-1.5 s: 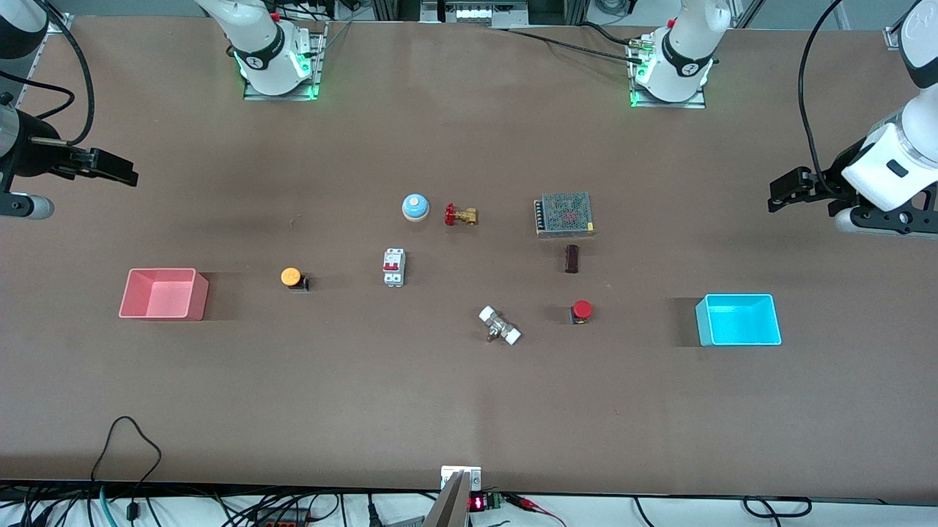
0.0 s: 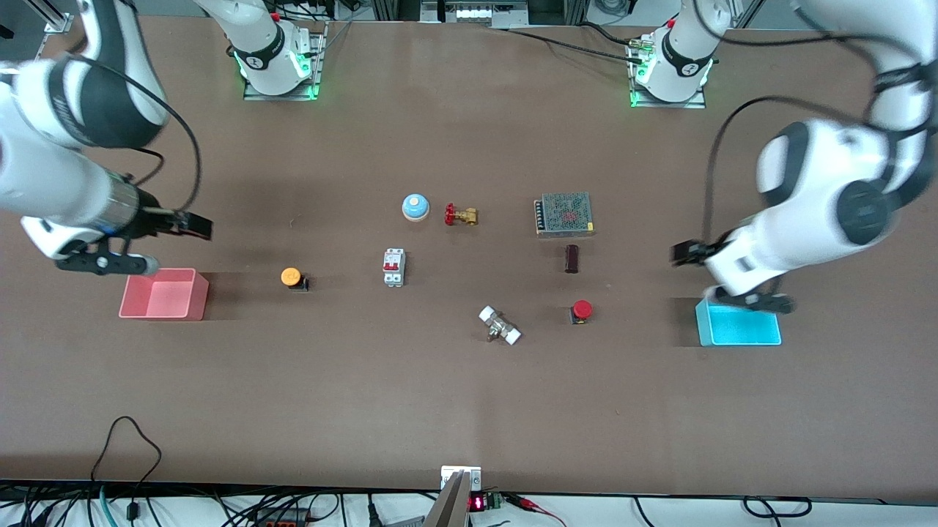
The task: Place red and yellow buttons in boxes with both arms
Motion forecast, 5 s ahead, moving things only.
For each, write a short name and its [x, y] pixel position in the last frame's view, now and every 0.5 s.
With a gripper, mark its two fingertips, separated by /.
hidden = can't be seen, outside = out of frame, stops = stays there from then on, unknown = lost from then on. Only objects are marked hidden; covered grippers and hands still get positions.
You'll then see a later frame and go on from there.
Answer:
yellow push button: [295, 278] [295, 278] [295, 278] [295, 278] [295, 278] [295, 278] [295, 278] [253, 276] [173, 271] [140, 283] [156, 294]
red push button: [580, 312] hidden hidden hidden hidden hidden [742, 318] [737, 317] stops
robot's left gripper: [679, 260]/[724, 268] [586, 290]/[630, 296] [557, 311]/[596, 312] [562, 312]/[589, 312] [583, 325]/[598, 324] [690, 317]/[707, 316] [744, 314]/[761, 312] [727, 318]/[742, 317] [722, 316]/[739, 315] [716, 320]/[758, 318] [757, 326]/[809, 326]
robot's right gripper: [158, 231]/[206, 235] [231, 258]/[274, 263] [256, 270]/[298, 271] [262, 279]/[302, 279] [270, 279]/[309, 279] [273, 279]/[310, 280] [285, 280]/[302, 280] [255, 286]/[273, 287] [149, 272]/[169, 272] [137, 287]/[156, 286] [156, 295]/[173, 294]

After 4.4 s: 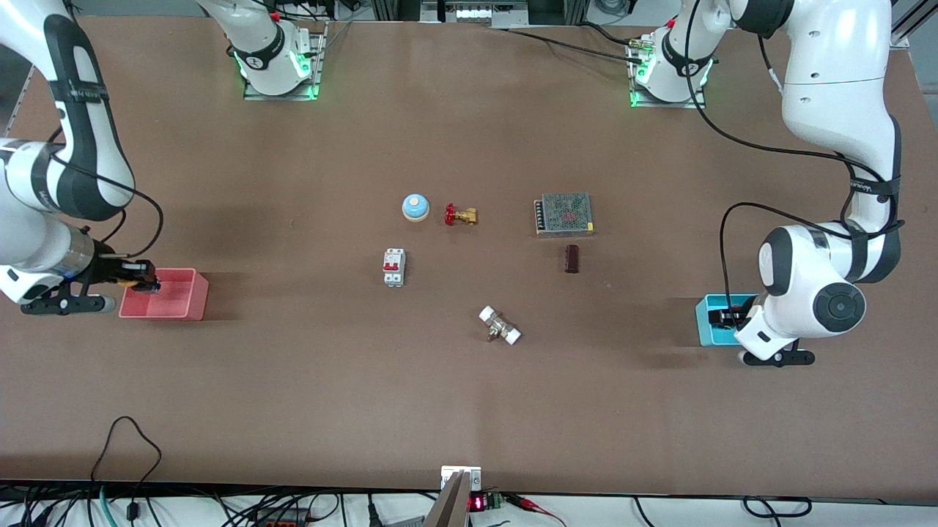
yellow push button: [135, 280] [154, 293] [161, 296] stops
robot's left gripper: [715, 317]/[751, 316] [744, 328]/[793, 327] [768, 280]/[826, 282] [782, 235]/[837, 245] [771, 211]/[828, 219] [759, 210]/[817, 217] [762, 203]/[820, 209] stops
robot's right gripper: [133, 281]/[152, 280] [153, 295]/[171, 294] [160, 297]/[178, 296] [161, 298]/[178, 297] [159, 298]/[176, 297] [149, 298]/[186, 296] [128, 292]/[170, 289] [88, 255]/[140, 249] [85, 217]/[142, 213] [87, 212]/[144, 210] [85, 201]/[143, 199]

